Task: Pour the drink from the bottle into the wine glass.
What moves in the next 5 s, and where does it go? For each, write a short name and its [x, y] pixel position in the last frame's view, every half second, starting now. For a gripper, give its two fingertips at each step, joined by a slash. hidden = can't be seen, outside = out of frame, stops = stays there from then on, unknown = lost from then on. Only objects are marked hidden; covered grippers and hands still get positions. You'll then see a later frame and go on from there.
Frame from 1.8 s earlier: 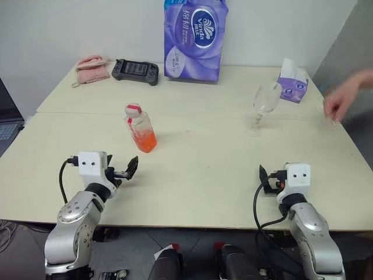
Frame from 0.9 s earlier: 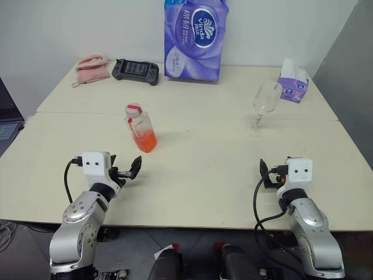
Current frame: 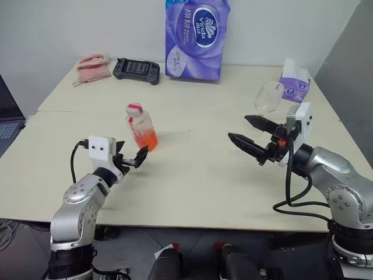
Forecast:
clear bottle of orange drink: [141, 131] [141, 131] [141, 131] [141, 131] [141, 130] [140, 129] [148, 131] [175, 138] [202, 143] [205, 142] [206, 143]
white bottle cap with red stripe: [133, 109] [133, 109] [133, 109] [133, 109] [133, 108] [133, 108] [141, 109] [173, 115] [203, 121] [206, 119] [206, 120]
left gripper: [125, 141]/[148, 146] [131, 120]/[154, 127] [130, 117]/[153, 122] [129, 113]/[151, 117] [130, 112]/[150, 115] [131, 111]/[150, 115] [140, 113]/[158, 117] [176, 118]/[187, 128] [209, 123]/[215, 138] [211, 121]/[218, 136] [212, 123]/[219, 138]
right gripper: [228, 134]/[244, 117] [224, 136]/[241, 120] [224, 135]/[242, 120] [224, 134]/[243, 119] [221, 134]/[237, 116] [217, 133]/[232, 113] [213, 131]/[229, 111] [199, 127]/[215, 104] [186, 123]/[202, 99] [189, 121]/[202, 104] [190, 124]/[198, 111]

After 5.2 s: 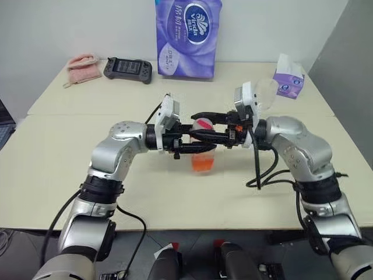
clear bottle of orange drink: [203, 148] [195, 143] [198, 141] [199, 143] [200, 146] [198, 143] [199, 143] [202, 145] [203, 145] [202, 144] [202, 142]
white bottle cap with red stripe: [203, 125] [194, 120] [197, 118] [198, 119] [200, 121] [197, 119] [199, 119] [202, 121] [202, 121] [202, 120] [201, 118]
left gripper: [211, 128]/[217, 146] [203, 122]/[209, 138] [205, 120]/[212, 136] [206, 122]/[212, 137] [208, 125]/[214, 140] [205, 122]/[212, 137] [206, 122]/[213, 137] [209, 125]/[216, 140] stops
right gripper: [189, 133]/[191, 117] [213, 126]/[223, 102] [181, 124]/[199, 103] [187, 122]/[195, 109] [193, 127]/[196, 112] [194, 124]/[207, 106] [188, 120]/[198, 108] [199, 125]/[203, 105] [206, 124]/[217, 100] [192, 126]/[207, 102] [197, 128]/[211, 104]

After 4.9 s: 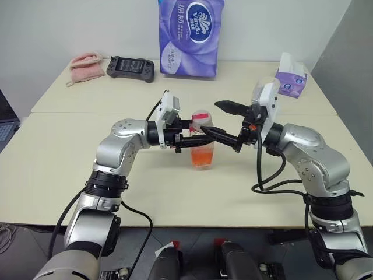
clear bottle of orange drink: [202, 142] [203, 141] [202, 141] [201, 142] [202, 142] [200, 137] [150, 108] [131, 108] [128, 110] stops
white bottle cap with red stripe: [201, 118] [202, 117] [204, 100] [244, 138] [258, 154] [259, 155] stops
left gripper: [209, 123]/[216, 138] [210, 121]/[217, 136] [210, 121]/[216, 137] [208, 122]/[215, 138] [210, 123]/[216, 139] [206, 118]/[214, 133] [145, 93]/[161, 97] [121, 94]/[139, 94] [117, 96]/[136, 96] [114, 105]/[138, 105] [114, 128]/[139, 130]
right gripper: [200, 127]/[214, 103] [185, 130]/[198, 105] [190, 103]/[200, 92] [234, 138]/[247, 132] [242, 154]/[263, 146] [236, 149]/[257, 136] [214, 139]/[229, 114] [208, 137]/[221, 111] [206, 136]/[219, 111] [205, 135]/[219, 110] [208, 148]/[222, 126]

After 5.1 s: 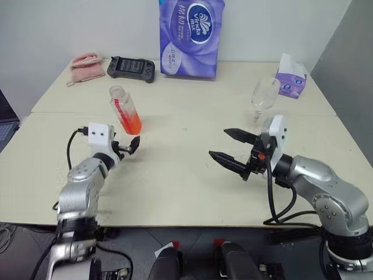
clear bottle of orange drink: [126, 110] [125, 111] [124, 111] [124, 111] [124, 111] [114, 114] [125, 110] stops
clear wine glass: [263, 104] [262, 104] [260, 104] [260, 104] [257, 103] [214, 103] [178, 104] [174, 115] [174, 118] stops
left gripper: [114, 134]/[139, 136] [147, 136]/[167, 149] [177, 127]/[192, 147] [176, 124]/[191, 143] [174, 121]/[189, 141] [152, 134]/[170, 152] [115, 162]/[141, 173] [112, 159]/[139, 170] [113, 159]/[140, 171] [104, 155]/[131, 165] [90, 142]/[117, 147]
right gripper: [209, 152]/[223, 130] [229, 140]/[249, 130] [240, 124]/[263, 118] [242, 116]/[265, 113] [247, 113]/[256, 112] [206, 113]/[214, 110] [172, 116]/[180, 113] [171, 125]/[178, 123] [171, 129]/[179, 125] [180, 138]/[196, 125] [202, 155]/[211, 134]

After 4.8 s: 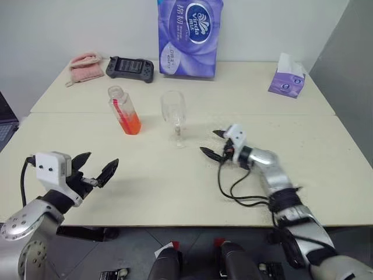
clear bottle of orange drink: [125, 110] [125, 110] [125, 110] [125, 110] [124, 110] [127, 98] [134, 89] [144, 87] [147, 83] [146, 79] [144, 77]
left gripper: [91, 152]/[118, 159] [87, 125]/[114, 129] [98, 122]/[123, 125] [109, 118]/[132, 120] [117, 117]/[133, 118] [118, 104]/[134, 107] [124, 92]/[138, 100] [133, 84]/[143, 96] [137, 76]/[142, 90] [137, 70]/[138, 85] [134, 67]/[135, 83]
right gripper: [200, 148]/[212, 131] [204, 166]/[209, 138] [202, 160]/[211, 133] [201, 154]/[212, 128] [200, 149]/[214, 124] [199, 138]/[215, 116] [196, 127]/[214, 106] [194, 124]/[212, 102] [193, 126]/[212, 105] [194, 120]/[215, 99] [195, 116]/[216, 96]

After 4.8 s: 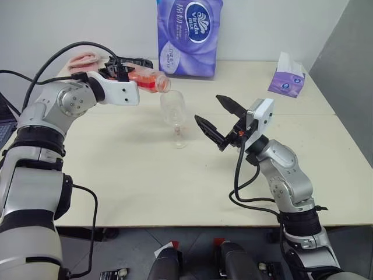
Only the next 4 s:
clear bottle of orange drink: [144, 78] [144, 76] [143, 73] [143, 72] [143, 69] [144, 65] [139, 47] [129, 80] [119, 114]
left gripper: [135, 68]/[136, 84] [134, 65]/[134, 81] [133, 62]/[133, 79] [133, 60]/[132, 76] [133, 57]/[132, 74] [133, 55]/[135, 71] [124, 46]/[139, 62] [118, 84]/[133, 92] [111, 121]/[128, 121]
right gripper: [195, 116]/[216, 96] [195, 116]/[216, 96] [195, 116]/[216, 96] [195, 116]/[216, 96] [195, 117]/[216, 96] [195, 117]/[216, 97] [196, 120]/[216, 99] [194, 138]/[212, 114] [193, 155]/[207, 129]

